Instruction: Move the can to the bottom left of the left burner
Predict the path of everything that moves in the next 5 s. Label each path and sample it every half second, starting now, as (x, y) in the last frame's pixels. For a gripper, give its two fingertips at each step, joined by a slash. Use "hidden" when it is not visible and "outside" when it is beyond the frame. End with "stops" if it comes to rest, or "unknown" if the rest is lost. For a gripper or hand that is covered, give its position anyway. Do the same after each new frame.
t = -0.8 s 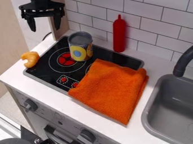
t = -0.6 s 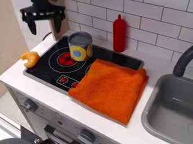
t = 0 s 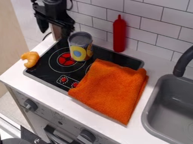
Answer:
yellow pineapple can: (81, 47) (81, 47) (81, 47) (81, 47) (81, 47) (76, 48) (69, 50) (62, 52) (50, 55) stops
black robot gripper: (43, 32)/(65, 41) (69, 29)/(80, 46) (80, 31)/(89, 46) (88, 35)/(96, 49) (95, 39)/(103, 54) (92, 43)/(101, 58) (84, 47)/(95, 60) (76, 50)/(88, 62) (65, 49)/(76, 62) (74, 41)/(89, 54) (72, 41)/(93, 51)

